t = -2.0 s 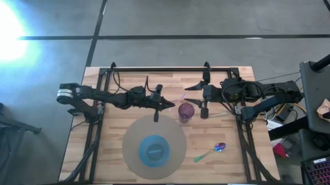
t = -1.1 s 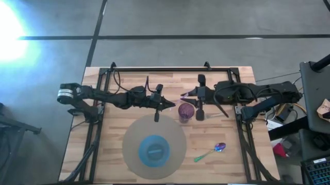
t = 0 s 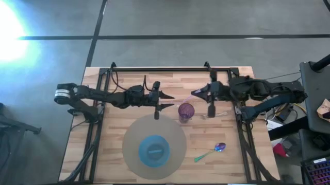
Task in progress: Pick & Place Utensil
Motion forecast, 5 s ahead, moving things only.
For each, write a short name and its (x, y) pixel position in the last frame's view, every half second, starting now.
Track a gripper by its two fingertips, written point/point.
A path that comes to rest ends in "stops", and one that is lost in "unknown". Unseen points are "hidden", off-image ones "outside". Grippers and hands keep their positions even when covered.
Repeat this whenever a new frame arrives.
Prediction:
pink straw: (188, 98) (196, 97) (199, 99) (192, 105) stops
robot's left gripper: (174, 98)/(174, 104) (169, 97)/(169, 104) (161, 96)/(161, 103) (158, 96)/(158, 102) stops
robot's right gripper: (192, 93)/(192, 93) (206, 89)/(206, 89) (202, 94)/(202, 94) (196, 96)/(196, 96) (195, 98)/(195, 98) (194, 101)/(194, 101) (194, 102)/(194, 102) (194, 102)/(195, 101) (195, 103)/(196, 99) (199, 106)/(200, 101) (202, 115)/(202, 111)

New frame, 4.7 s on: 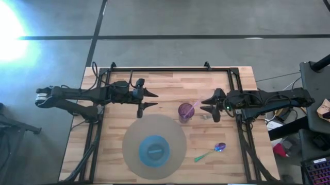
robot's right gripper: (200, 107)/(201, 103) (203, 119)/(202, 116) (204, 131)/(203, 128) (210, 140)/(210, 137) (217, 141)/(218, 138) (220, 142)/(223, 139) (223, 143)/(227, 140) (224, 145)/(227, 142) (221, 147)/(224, 144) stops

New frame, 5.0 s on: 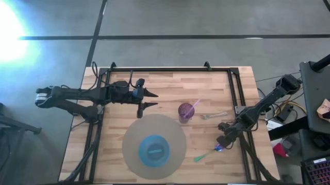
iridescent spoon: (211, 152) (210, 153) (208, 156) (203, 156) (196, 151) (188, 133) (187, 127) (186, 121) (181, 119) (172, 115) (164, 114)
robot's left gripper: (158, 96)/(158, 103) (158, 96)/(158, 103) (158, 96)/(158, 103) (158, 96)/(158, 103) (158, 97)/(158, 104) (158, 98)/(158, 105) (158, 103)/(158, 109) (158, 103)/(157, 110) (161, 108)/(159, 115) stops
robot's right gripper: (222, 147)/(223, 146) (222, 147)/(222, 147) (220, 150)/(220, 150) (216, 150)/(216, 150) (208, 142)/(208, 142) (201, 127)/(201, 127) (201, 122)/(201, 122) (203, 112)/(203, 112) (197, 115)/(197, 115) (187, 115)/(187, 115) (178, 114)/(178, 114)

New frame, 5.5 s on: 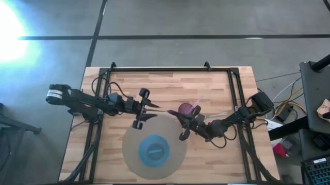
iridescent spoon: (160, 111) (160, 111) (161, 109) (161, 109) (160, 108) (158, 107) (154, 110) (151, 121) (149, 127) (150, 131) (151, 135)
robot's left gripper: (159, 107)/(157, 114) (158, 108)/(157, 111) (158, 109)/(158, 109) (158, 108)/(158, 108) (159, 106)/(159, 106) (156, 101)/(156, 101) (152, 102)/(152, 102) (151, 114)/(151, 114) (149, 121)/(149, 121) (151, 125)/(151, 125) (153, 131)/(153, 131)
robot's right gripper: (176, 113)/(176, 113) (176, 113)/(176, 113) (176, 113)/(176, 113) (175, 113)/(176, 113) (176, 117)/(178, 112) (183, 117)/(186, 111) (189, 111)/(194, 106) stops

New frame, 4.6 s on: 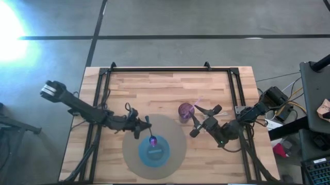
iridescent spoon: (151, 132) (151, 136) (151, 138) (151, 139) (152, 140) (153, 144) stops
robot's left gripper: (152, 126)/(152, 126) (153, 131)/(153, 131) (153, 132)/(153, 132) (152, 133)/(153, 134) (152, 133)/(153, 134) (151, 132)/(152, 135) (150, 131)/(151, 134) (148, 127)/(149, 131) (146, 119)/(147, 123) stops
robot's right gripper: (189, 111)/(194, 105) (190, 110)/(195, 105) (190, 110)/(195, 105) (190, 110)/(195, 105) (190, 110)/(195, 105) (190, 110)/(195, 105) (193, 111)/(198, 106) (199, 109)/(205, 104) (209, 102)/(214, 96) (221, 89)/(226, 83) (231, 80)/(236, 74)

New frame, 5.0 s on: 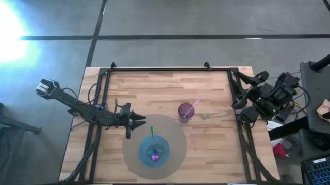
robot's right gripper: (231, 80)/(236, 74) (225, 93)/(227, 84) (226, 93)/(227, 86) (221, 110)/(222, 103) (217, 117)/(218, 110) (219, 118)/(219, 112) (215, 119)/(215, 113) (216, 120)/(215, 115) (215, 117)/(216, 111) stops

